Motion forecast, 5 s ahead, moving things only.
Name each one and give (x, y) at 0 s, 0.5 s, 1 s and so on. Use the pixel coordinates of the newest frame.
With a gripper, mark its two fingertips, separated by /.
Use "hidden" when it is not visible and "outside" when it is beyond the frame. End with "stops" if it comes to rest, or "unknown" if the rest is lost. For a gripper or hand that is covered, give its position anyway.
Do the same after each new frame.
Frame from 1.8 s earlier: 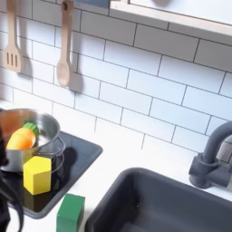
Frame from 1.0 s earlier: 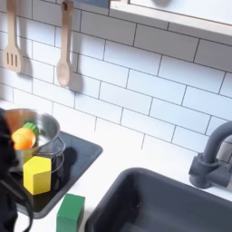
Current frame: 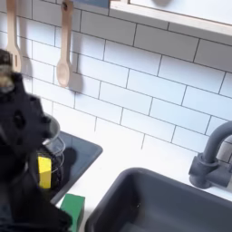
green block: (71, 215) (71, 215) (71, 215) (71, 215) (71, 215) (71, 215) (70, 215) (65, 215) (62, 208) (56, 199) (36, 186)
gripper: outside (6, 229)/outside (21, 215)/(65, 218) (36, 212)/(76, 214) (44, 213)/(83, 215) (46, 214)/(84, 216) (44, 214)/(80, 215) (52, 214)/(71, 214) (52, 213)/(70, 214) (48, 195)/(67, 195) (28, 183)/(48, 182)

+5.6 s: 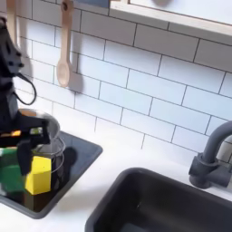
gripper: outside/(18, 165) outside outside outside outside outside outside outside outside outside outside

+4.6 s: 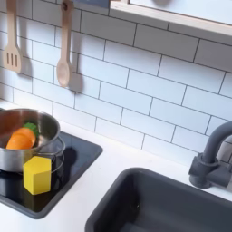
yellow pentagonal block: (37, 175) (37, 175) (37, 175) (37, 175) (37, 175) (37, 175) (37, 175) (37, 175) (37, 175) (36, 176) (33, 179)
gripper: outside outside outside outside/(18, 139) outside/(25, 146) (5, 172)/(41, 161) (20, 175)/(54, 164) (25, 170)/(57, 159) (23, 164)/(54, 154) (16, 172)/(47, 162) (17, 182)/(48, 172)

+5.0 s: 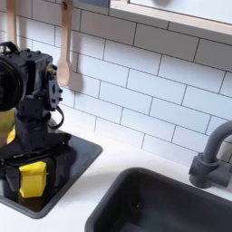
yellow pentagonal block: (33, 179) (31, 179) (31, 181) (31, 183) (30, 185) (23, 184) (16, 182) hidden hidden hidden hidden
gripper: (17, 182)/(48, 172) (22, 180)/(41, 174) (22, 179)/(41, 173) (20, 183)/(40, 177) (20, 185)/(40, 178) (9, 159)/(29, 152) (11, 140)/(18, 138) (13, 141)/(20, 139) (24, 140)/(56, 135) (29, 136)/(64, 132) (27, 119)/(63, 114)

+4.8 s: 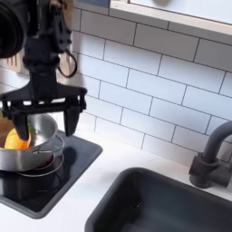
steel pot: (19, 139) (19, 139) (19, 139) (19, 139) (19, 139) (19, 139) (19, 139) (18, 139) (16, 141) (19, 146) (25, 153)
toy carrot: (18, 138) (18, 138) (18, 138) (18, 138) (18, 138) (18, 138) (18, 138) (18, 139) (11, 140) (13, 145) (25, 153)
gripper: (29, 130)/(64, 125) (20, 111)/(55, 106) outside/(24, 107) outside/(9, 118) outside/(13, 118) (2, 132)/(34, 125) (7, 135)/(37, 128) outside/(24, 130) outside/(21, 135) outside/(18, 139) outside/(30, 146)

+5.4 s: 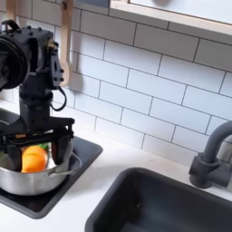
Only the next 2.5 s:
steel pot: (30, 159) (35, 162) stops
gripper: (19, 163)/(51, 156) (22, 162)/(55, 155) (21, 119)/(54, 113) (30, 135)/(67, 129) (20, 166)/(63, 163) outside/(40, 212)

